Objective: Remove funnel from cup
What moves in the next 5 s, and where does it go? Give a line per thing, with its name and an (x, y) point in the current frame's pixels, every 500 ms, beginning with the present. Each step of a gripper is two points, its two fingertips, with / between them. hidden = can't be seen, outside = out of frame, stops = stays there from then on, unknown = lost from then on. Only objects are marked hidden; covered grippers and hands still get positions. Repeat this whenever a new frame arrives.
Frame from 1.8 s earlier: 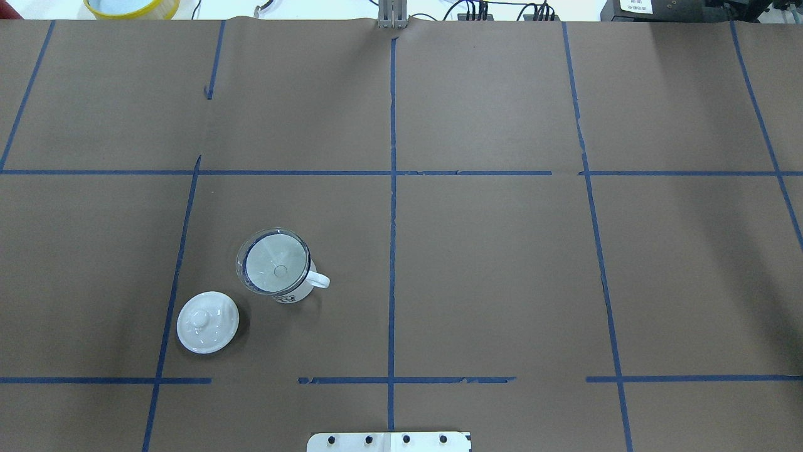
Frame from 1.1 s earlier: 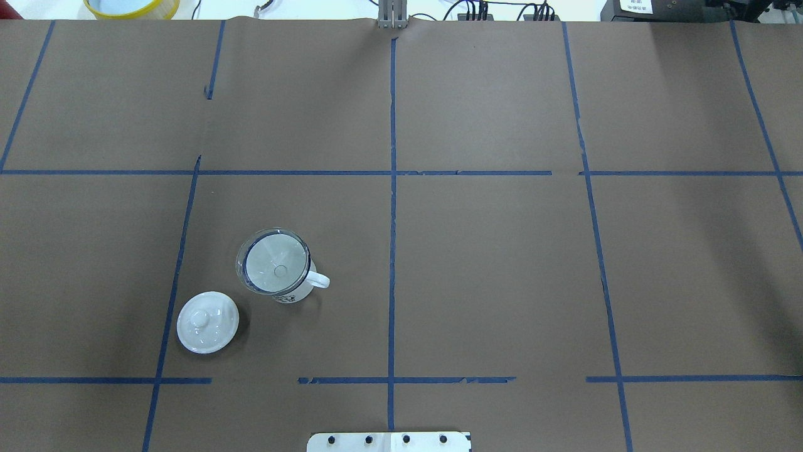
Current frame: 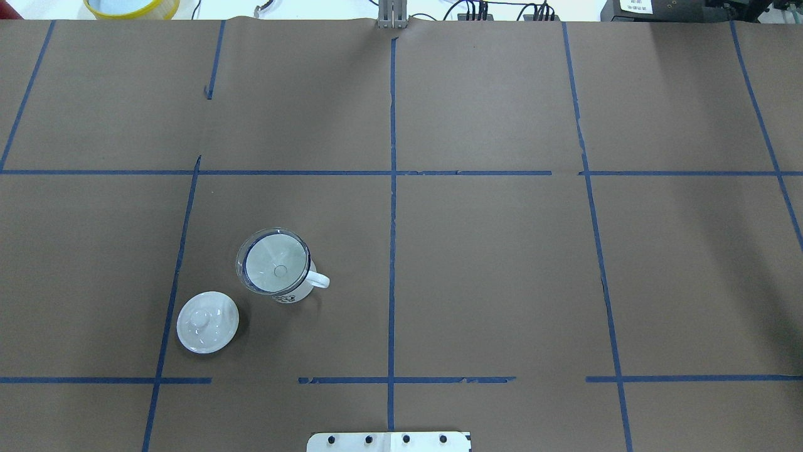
clear glass funnel: (274, 262) (274, 262) (274, 262) (274, 262) (274, 262) (269, 265) (264, 240) (253, 157) (252, 117) (258, 113) (264, 110)
white enamel mug with blue rim: (282, 267) (282, 267) (282, 267) (282, 267) (282, 267) (280, 267) (281, 266) (281, 254) stops
robot's left gripper: outside (60, 157)/(114, 129) (215, 210)/(265, 178) (275, 252)/(320, 220) (274, 262)/(308, 237) (283, 256)/(301, 242) (289, 210)/(291, 209) (276, 119)/(278, 118) (270, 67)/(271, 66) (263, 69)/(264, 68) (271, 87)/(271, 86)

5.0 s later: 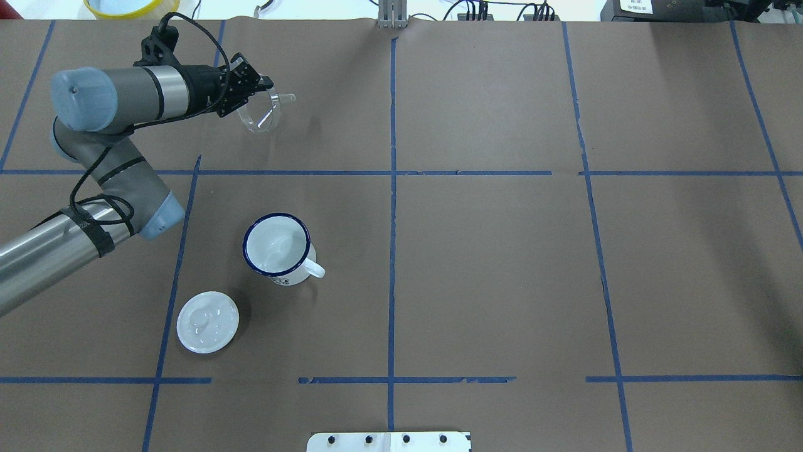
clear glass funnel: (263, 109) (266, 118) (269, 127) stops
robot's left gripper: (270, 86)/(271, 85) (278, 98)/(279, 96) (267, 123)/(286, 94) (248, 153)/(278, 124) (188, 184)/(230, 158) (166, 265)/(213, 236) (173, 323)/(220, 293) (187, 332)/(228, 305) (187, 327)/(224, 303) (181, 329)/(214, 307) (184, 330)/(215, 309)

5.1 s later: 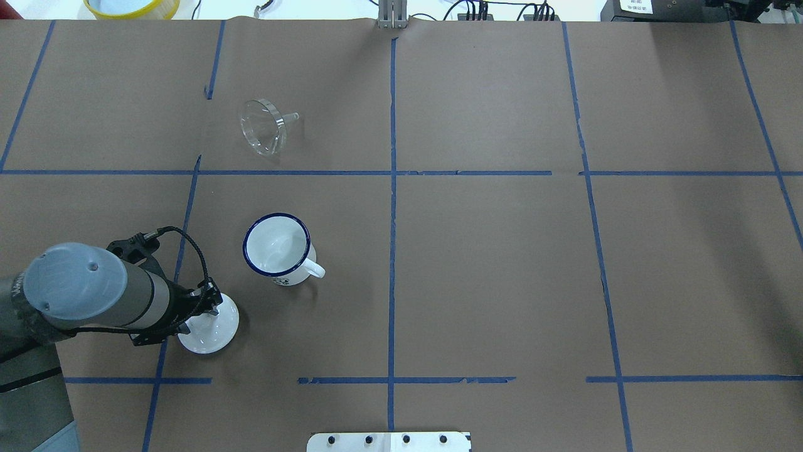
white round lid: (207, 323) (204, 312) (188, 281) (232, 267) (265, 256) (270, 251) (273, 246) stops
robot's left gripper: (185, 329)/(216, 309) (194, 320)/(211, 309) (171, 285)/(191, 272) (229, 260)/(248, 247) (254, 256)/(272, 244) (260, 250)/(278, 237) (258, 242)/(276, 231) (259, 241)/(277, 230) (261, 241)/(278, 230) (262, 242)/(279, 231) (254, 248)/(286, 227)

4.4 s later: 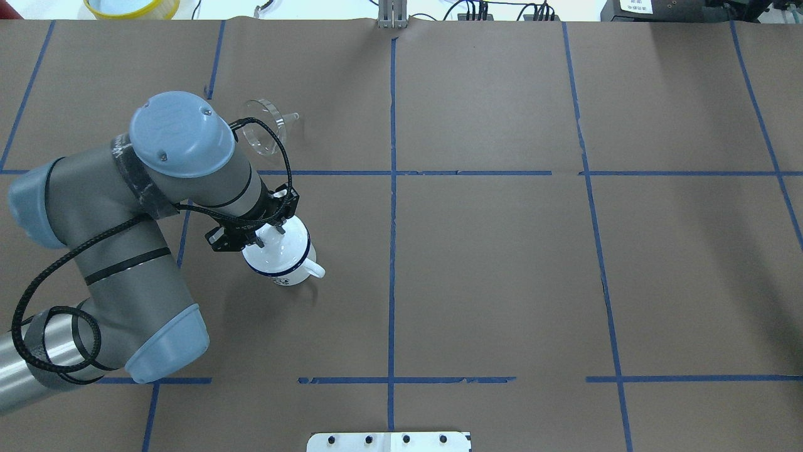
robot's left gripper: (261, 242)/(279, 231) (258, 246)/(283, 230) (230, 231)/(280, 205) (110, 175)/(165, 162) outside outside outside outside outside outside outside

